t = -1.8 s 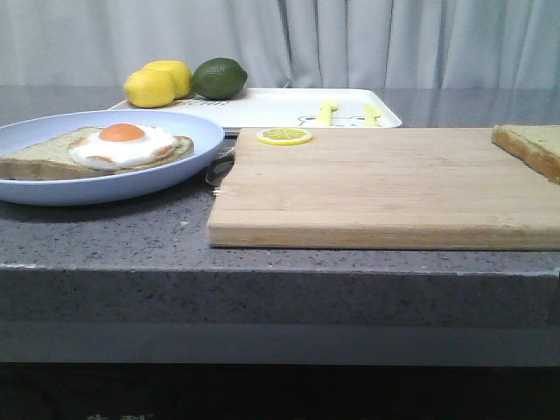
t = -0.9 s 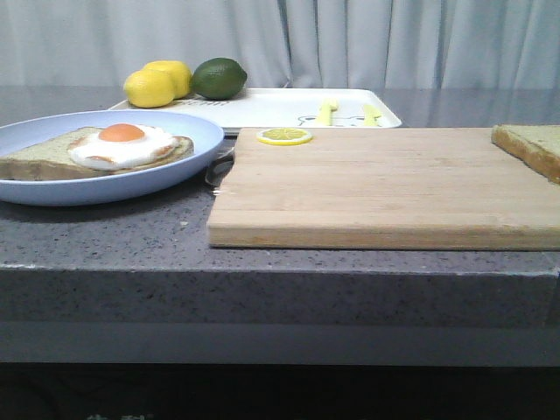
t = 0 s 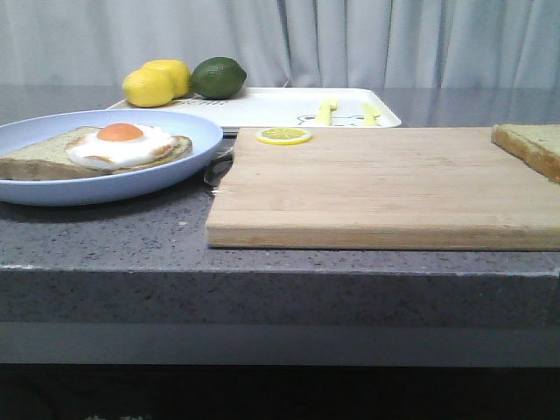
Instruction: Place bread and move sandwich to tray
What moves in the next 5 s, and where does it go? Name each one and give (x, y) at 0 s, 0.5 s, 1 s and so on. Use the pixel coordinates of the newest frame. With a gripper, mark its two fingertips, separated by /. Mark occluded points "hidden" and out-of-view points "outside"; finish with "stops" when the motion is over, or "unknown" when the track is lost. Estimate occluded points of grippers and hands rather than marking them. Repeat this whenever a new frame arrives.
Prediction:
plain bread slice: (539, 149) (539, 149) (539, 149) (539, 149) (539, 149) (539, 149) (539, 148) (540, 147) (540, 146) (366, 97) (157, 38)

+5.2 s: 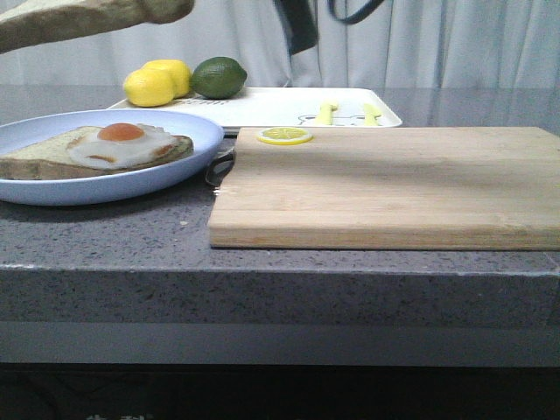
plain bread slice: (83, 17) (85, 94) (86, 121) (85, 124) stops
robot's left gripper: outside outside outside outside outside outside outside outside outside outside outside/(7, 145)
robot's right gripper: outside (159, 93)/(167, 107) (158, 83)/(176, 115) (185, 91)/(210, 130) outside/(355, 3) outside outside outside outside stops

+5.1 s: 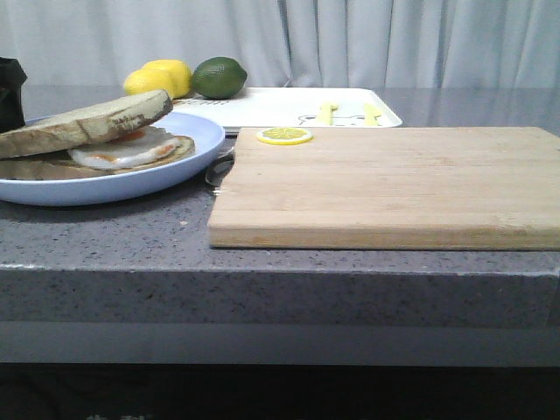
plain bread slice: (85, 125) (78, 123) (71, 85) (158, 15) (211, 52) (224, 75) (227, 80) stops
light blue plate: (96, 159) (89, 159) (80, 119) (168, 46) (219, 76) (231, 97) (234, 102) stops
toasted bread slice: (91, 158) (85, 157) (80, 130) (171, 49) (223, 78) (234, 96) (236, 99) stops
fried egg: (123, 147) (115, 146) (102, 126) (203, 43) (247, 70) (257, 91) (259, 95) stops
robot's left gripper: outside/(7, 145) outside outside (77, 17)/(79, 16) (149, 68)/(151, 66) (158, 92)/(161, 90) (154, 57)/(173, 35) outside outside outside (87, 12)/(87, 12)

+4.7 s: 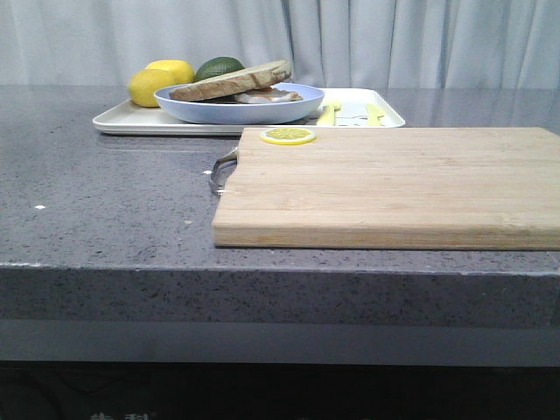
robot's left gripper: outside (60, 45)/(60, 45) outside outside outside outside outside outside outside outside outside

